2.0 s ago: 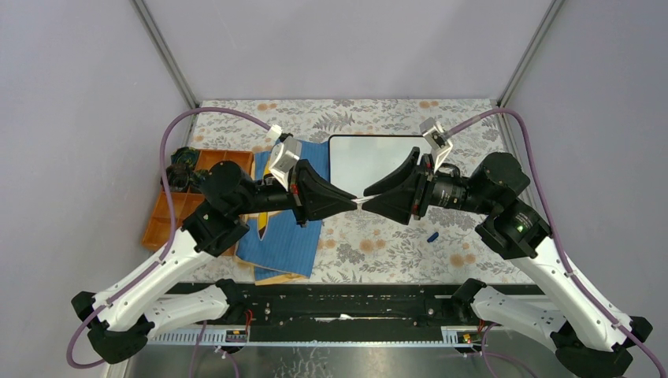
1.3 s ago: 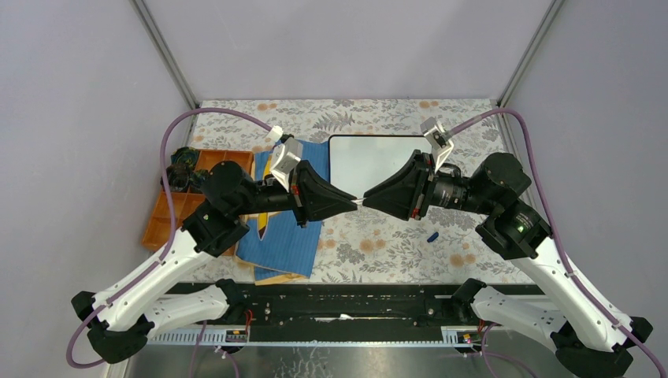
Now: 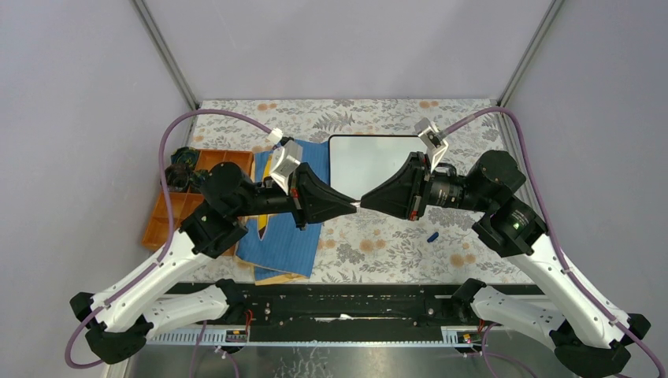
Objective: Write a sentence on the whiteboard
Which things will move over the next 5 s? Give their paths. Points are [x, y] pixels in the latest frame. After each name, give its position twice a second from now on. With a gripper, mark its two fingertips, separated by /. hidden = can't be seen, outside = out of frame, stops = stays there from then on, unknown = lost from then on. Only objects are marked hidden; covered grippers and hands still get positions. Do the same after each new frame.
white marker pen: [362, 202] [372, 195] [404, 190] [406, 187] [398, 185] [390, 185] [395, 187] [388, 190] stops
robot's left gripper: [358, 206]/[358, 206] [349, 182]/[356, 214] [302, 158]/[330, 167] [295, 169]/[321, 168] [306, 174]/[330, 177] [309, 183]/[333, 186] [313, 183]/[338, 185] [314, 168]/[332, 168] [322, 166]/[330, 167] [329, 171]/[334, 172] [334, 176]/[338, 178]
robot's right gripper: [361, 201]/[361, 199] [370, 194]/[371, 192] [408, 176]/[410, 176] [408, 184]/[410, 183] [399, 181]/[401, 181] [387, 178]/[389, 177] [394, 182]/[396, 181] [388, 188]/[390, 187] stops

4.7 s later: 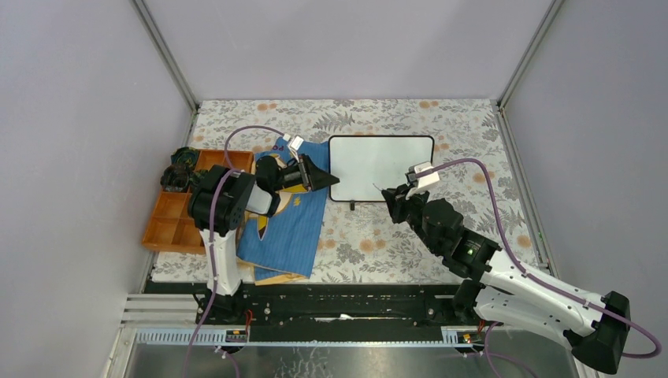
white marker pen: [384, 192] [384, 192] [384, 192] [379, 195] [371, 194] [364, 188] [364, 186] [361, 185] [359, 183] [355, 180] [349, 173]
robot's right gripper: [384, 190]/[387, 189] [385, 190]/[387, 189] [385, 191]/[387, 190] [381, 193]/[383, 192] [372, 194]/[374, 193] [362, 183]/[364, 182] [365, 182]/[367, 182] [361, 182]/[363, 181] [360, 180]/[362, 180] [356, 177]/[358, 176] [349, 169]/[351, 168]

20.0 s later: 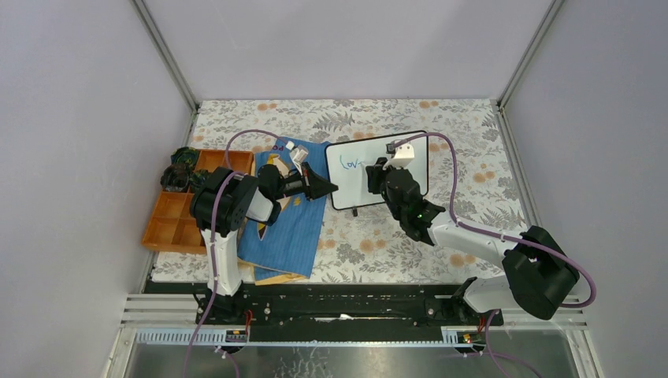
robot's right gripper: [370, 167]/[372, 167] [371, 163]/[373, 163] [369, 163]/[371, 163] [368, 166]/[370, 166] [369, 170]/[371, 170] [376, 170]/[378, 170] [384, 168]/[386, 168] [380, 167]/[382, 167] [378, 169]/[380, 169] [378, 170]/[380, 170] [379, 162]/[381, 162]

